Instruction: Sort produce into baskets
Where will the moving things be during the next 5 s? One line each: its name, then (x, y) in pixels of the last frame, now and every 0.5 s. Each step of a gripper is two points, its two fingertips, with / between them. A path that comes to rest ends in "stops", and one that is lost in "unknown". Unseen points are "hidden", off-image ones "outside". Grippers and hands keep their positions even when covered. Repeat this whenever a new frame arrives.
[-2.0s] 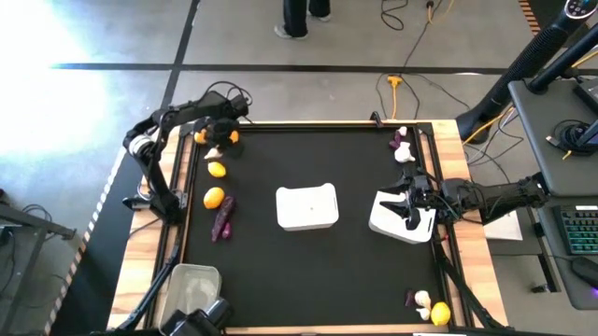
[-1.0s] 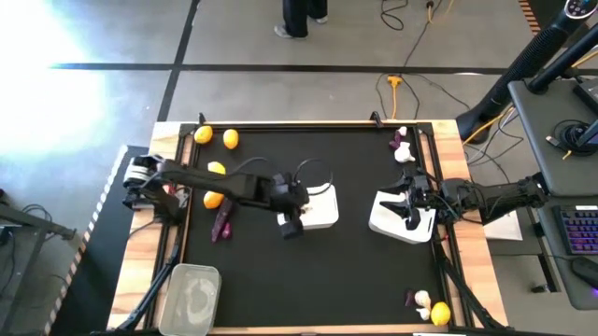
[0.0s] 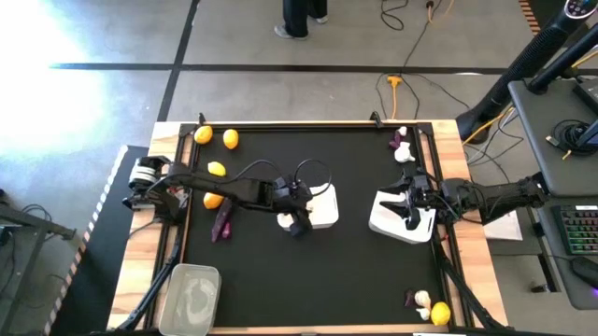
white garlic bulb: (404, 155) (404, 155) (404, 155) (404, 155) (404, 155) (404, 155) (404, 155) (404, 155) (402, 162) (401, 169) (402, 168)
left gripper: (313, 196)/(307, 221) (271, 218)/(262, 240) (269, 229)/(268, 244) (275, 231)/(275, 247) (283, 232)/(282, 250) (292, 234)/(290, 252) (301, 237)/(299, 254) (304, 239)/(302, 256) stops
right gripper: (378, 189)/(379, 203) (378, 189)/(379, 203) (385, 184)/(382, 201) (388, 169)/(383, 186) (390, 153)/(383, 169) (388, 145)/(379, 160) (386, 140)/(374, 154) (398, 144)/(384, 157) (407, 150)/(390, 161) (411, 156)/(392, 166) (411, 161)/(394, 172)

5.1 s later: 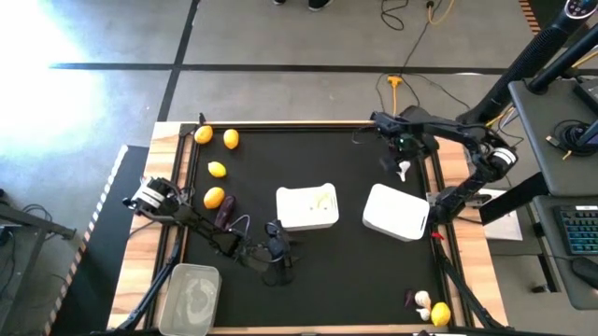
white garlic bulb: (403, 168) (393, 170) (392, 169) (388, 172) (389, 172) (372, 173) (350, 174) (329, 175) hidden hidden (311, 201)
left gripper: (304, 243)/(301, 259) (306, 250)/(301, 266) (305, 258)/(300, 274) (305, 260)/(300, 276) (305, 260)/(300, 276) (300, 263)/(296, 280) (295, 267)/(291, 284) (289, 270)/(286, 288) (281, 276)/(279, 294) stops
right gripper: (411, 161)/(394, 173) (401, 164)/(384, 174) (398, 161)/(381, 168) (394, 157)/(377, 165) (396, 164)/(379, 172) (377, 166)/(365, 176) (352, 168)/(345, 179) (328, 170)/(325, 181) (314, 185)/(314, 198) (306, 202)/(309, 218) (301, 217)/(307, 239)

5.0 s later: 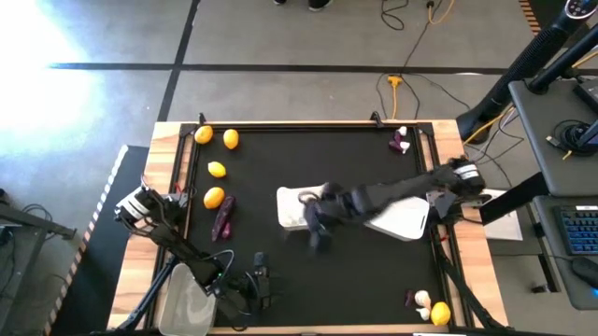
cream garlic bulb: (422, 299) hidden hidden hidden hidden hidden hidden hidden hidden hidden (323, 203)
left gripper: (279, 278)/(278, 296) (285, 274)/(284, 293) (291, 269)/(290, 289) (293, 268)/(292, 287) (293, 268)/(292, 287) (293, 268)/(292, 287) (290, 272)/(288, 291) (285, 276)/(283, 295) (282, 277)/(281, 296) (279, 278)/(278, 297) (277, 282)/(276, 301)
right gripper: (301, 218)/(306, 241) (342, 262)/(355, 284) (397, 285)/(400, 306) (420, 292)/(415, 310) (423, 293)/(416, 306) (398, 287)/(397, 300) (353, 247)/(355, 259) (316, 209)/(319, 222) (311, 218)/(314, 236) (306, 227)/(308, 250) (368, 301)/(382, 318)

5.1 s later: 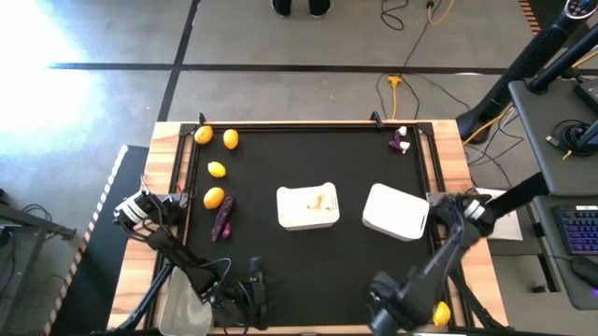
small white garlic bulb: hidden hidden (425, 318) (425, 318) hidden hidden hidden hidden hidden (320, 214) (320, 214)
left gripper: (277, 283)/(276, 301) (279, 294)/(276, 313) (279, 294)/(276, 313) (279, 294)/(276, 313) (279, 293)/(276, 313) (279, 292)/(276, 312) (280, 290)/(277, 310) (282, 289)/(279, 308) (282, 287)/(279, 307) (281, 284)/(279, 303) (278, 266)/(279, 285)
right gripper: (381, 310)/(394, 327) (413, 313)/(420, 329) (418, 312)/(424, 327) (419, 312)/(424, 324) (384, 320)/(390, 329) (329, 286)/(336, 293) (309, 229)/(313, 238) (314, 205)/(316, 219) (319, 200)/(320, 219) (354, 159)/(353, 180) (379, 148)/(372, 166)

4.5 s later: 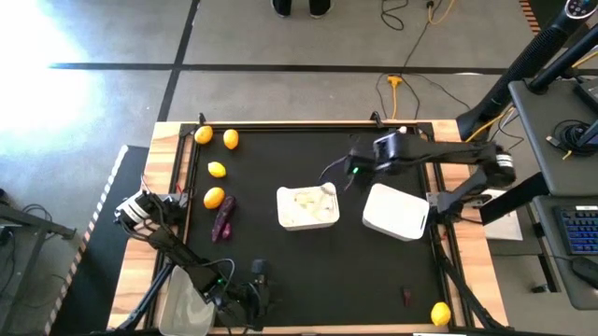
small white garlic bulb: hidden hidden (405, 147) (405, 147) (404, 146) (404, 146) hidden hidden hidden (313, 207) (313, 207)
small purple eggplant: hidden hidden hidden hidden hidden hidden (291, 150) (273, 147) stops
left gripper: (281, 284)/(279, 303) (278, 266)/(279, 285) (276, 249)/(278, 266) (264, 241)/(267, 258) (260, 238)/(262, 256) (262, 241)/(263, 259) (266, 244)/(264, 262) stops
right gripper: (354, 159)/(353, 180) (379, 148)/(372, 166) (405, 138)/(392, 151) (407, 139)/(396, 152) (407, 140)/(397, 151) (403, 140)/(395, 149) (378, 144)/(372, 152) (329, 178)/(328, 188) (317, 199)/(318, 210) (324, 181)/(323, 197) (355, 154)/(350, 169)

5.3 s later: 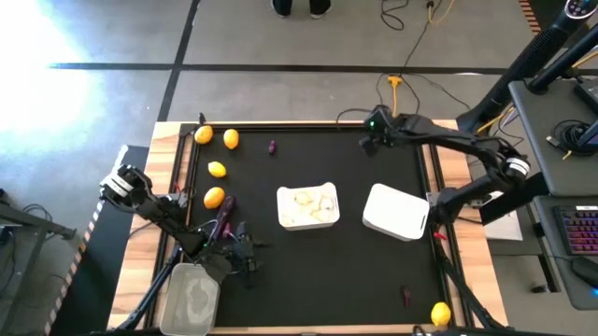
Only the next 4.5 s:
right gripper: (377, 137)/(369, 151) (390, 130)/(381, 143) (401, 124)/(391, 136) (404, 125)/(394, 136) (406, 127)/(398, 136) (398, 132)/(390, 141) (382, 140)/(375, 148) (365, 147)/(360, 155) (332, 200)/(332, 208) (322, 207)/(323, 217)

